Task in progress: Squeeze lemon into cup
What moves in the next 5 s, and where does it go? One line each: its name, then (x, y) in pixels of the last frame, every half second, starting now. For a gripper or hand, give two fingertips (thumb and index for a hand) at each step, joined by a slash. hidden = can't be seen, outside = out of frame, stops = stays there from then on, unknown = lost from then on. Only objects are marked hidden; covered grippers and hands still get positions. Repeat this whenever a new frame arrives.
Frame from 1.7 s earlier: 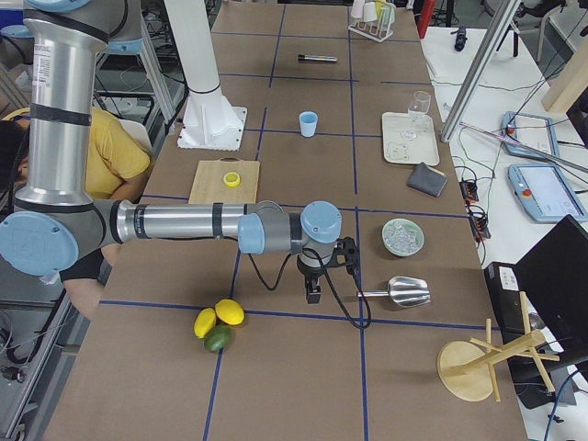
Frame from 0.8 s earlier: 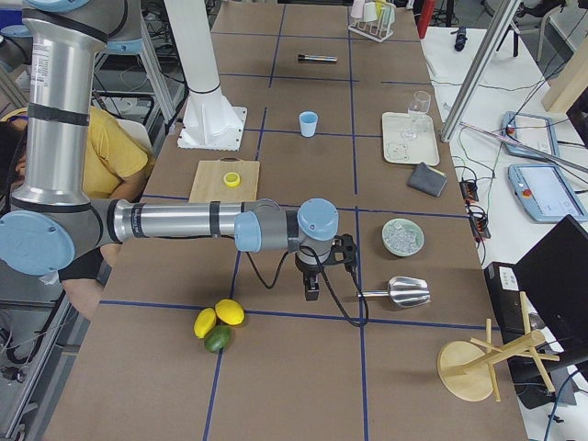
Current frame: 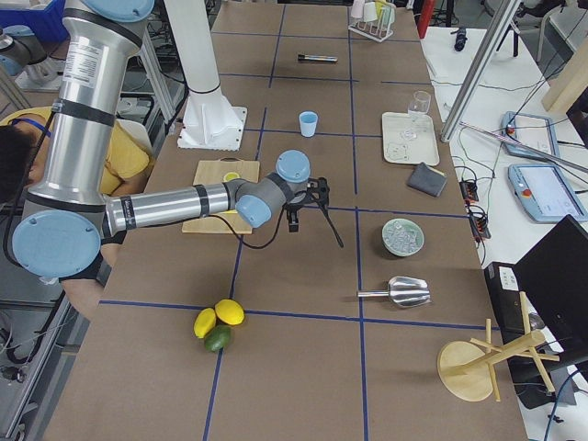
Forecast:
lemon slice: (231, 177) (231, 177) (231, 177) (231, 177) (231, 177) (231, 177) (231, 177) (232, 177) (232, 177) (235, 174) (244, 166)
robot's right gripper: (290, 202)/(292, 227) (259, 163)/(257, 184) (244, 160)/(240, 179) (243, 166)/(239, 185) (239, 167)/(235, 185) (237, 170)/(233, 187) (237, 172)/(234, 187) (237, 174)/(234, 186) (238, 172)/(235, 182) (238, 172)/(236, 180) (246, 167)/(244, 175)

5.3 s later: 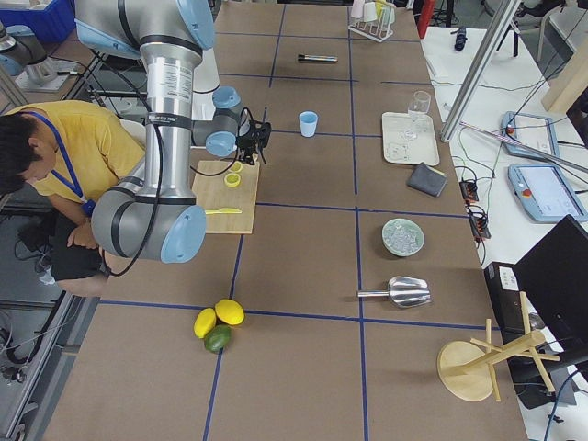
lemon slice: (249, 162) (275, 139) (300, 118) (308, 117) hidden hidden hidden hidden hidden hidden hidden
hand on the right: (68, 244)/(75, 245) (68, 244)/(75, 245) (68, 243)/(75, 244) (68, 243)/(75, 244) (68, 243)/(75, 244) (68, 244)/(76, 245) (69, 245)/(76, 246) (69, 245)/(76, 246) (69, 245)/(76, 246) (74, 241)/(84, 246) (83, 235)/(96, 244)
robot's left gripper: outside outside outside outside outside (332, 7)/(326, 11) (326, 31)/(325, 37) (329, 46)/(328, 54) (328, 53)/(326, 61) (327, 56)/(325, 63) (327, 59)/(326, 62)
robot's right gripper: (255, 156)/(253, 165) (285, 129)/(282, 137) (306, 113)/(302, 122) (314, 110)/(310, 120) (314, 112)/(309, 123) (315, 108)/(308, 123) (313, 132)/(307, 151) (311, 149)/(306, 168) stops

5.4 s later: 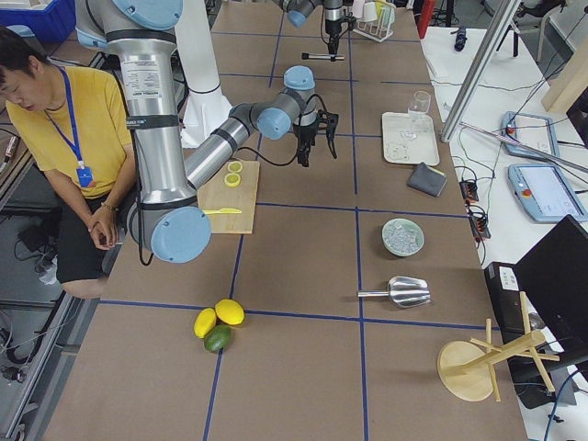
metal muddler with black tip: (322, 57) (319, 69) (317, 81) (318, 90) (318, 93) (318, 96) (318, 100) (320, 102) (328, 94) (336, 85) (342, 77)
hand on the left: (104, 236)/(107, 248) (110, 232)/(114, 244) (114, 230)/(119, 241) stops
hand on the right: (90, 229)/(107, 243) (101, 229)/(113, 240) (109, 229)/(116, 238) (110, 230)/(113, 239) (111, 230)/(115, 237) stops
robot's left gripper: (333, 59)/(332, 61) (328, 76)/(325, 78) (329, 80)/(325, 82) (326, 88)/(322, 90) (325, 86)/(321, 88) (326, 90)/(322, 93) (327, 99)/(324, 102) (327, 101)/(323, 104) (327, 89)/(322, 92) (341, 69)/(336, 73) (355, 73)/(351, 77)
robot's right gripper: (311, 147)/(306, 166) (315, 146)/(308, 166) (316, 147)/(309, 167) (316, 150)/(309, 170) (317, 152)/(310, 172) (317, 153)/(310, 173) (318, 155)/(312, 174) stops

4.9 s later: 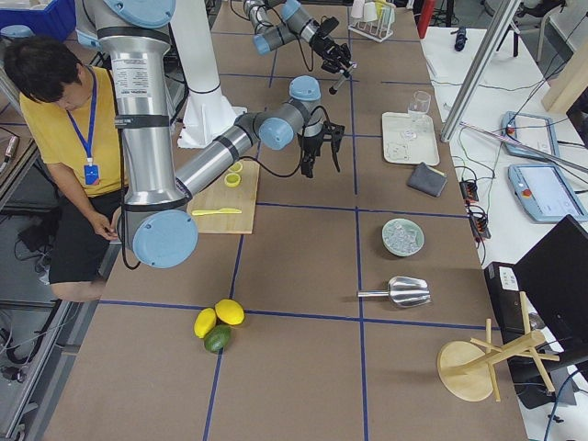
metal muddler with black tip: (343, 79) (339, 71) (335, 63) (328, 60) (320, 57) (317, 56) stops
robot's left gripper: (352, 72)/(348, 76) (357, 69)/(354, 73) (346, 63)/(343, 67) (335, 51)/(333, 55) (326, 56)/(326, 59) (325, 56)/(325, 60) (325, 56)/(324, 60) (324, 57)/(324, 60) (325, 54)/(324, 62) (334, 37)/(332, 48) (345, 2)/(342, 11)
robot's right gripper: (317, 157)/(310, 177) (318, 163)/(311, 183) (311, 176)/(304, 196) (310, 184)/(303, 204) (311, 187)/(304, 208) (311, 188)/(303, 209) (311, 188)/(304, 208) (311, 188)/(304, 208) (311, 188)/(304, 209) (314, 194)/(307, 215) (320, 231)/(318, 257)

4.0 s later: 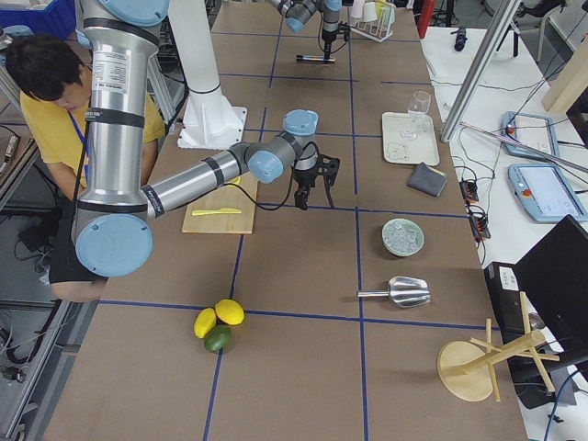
robot's left gripper: (325, 53)/(324, 61) (336, 35)/(334, 45) outside/(342, 8) outside outside outside outside outside/(325, 1) stops
robot's right gripper: (311, 188)/(304, 209) (314, 195)/(308, 217) (321, 235)/(319, 262) (320, 265)/(321, 295) (318, 269)/(321, 299) (317, 273)/(320, 303) (318, 272)/(321, 303) (316, 271)/(317, 301) (314, 268)/(317, 298) (316, 265)/(319, 295) (317, 265)/(320, 294)

